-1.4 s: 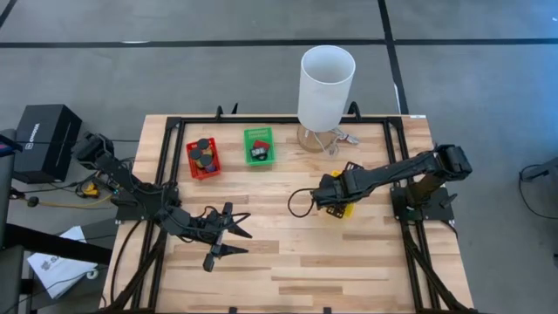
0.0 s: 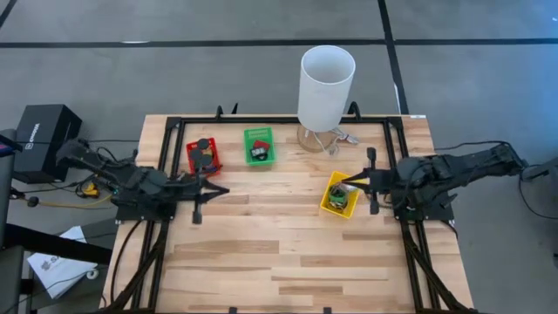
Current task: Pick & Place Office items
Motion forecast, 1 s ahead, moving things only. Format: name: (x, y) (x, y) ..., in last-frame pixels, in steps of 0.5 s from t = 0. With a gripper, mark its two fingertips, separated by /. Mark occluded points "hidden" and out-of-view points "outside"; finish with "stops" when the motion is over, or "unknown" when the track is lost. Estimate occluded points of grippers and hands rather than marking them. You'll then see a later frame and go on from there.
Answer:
robot's left gripper: (229, 190)/(229, 190) (222, 178)/(222, 178) (220, 180)/(220, 180)
robot's right gripper: (341, 182)/(341, 181) (348, 174)/(348, 174) (354, 175)/(354, 175)

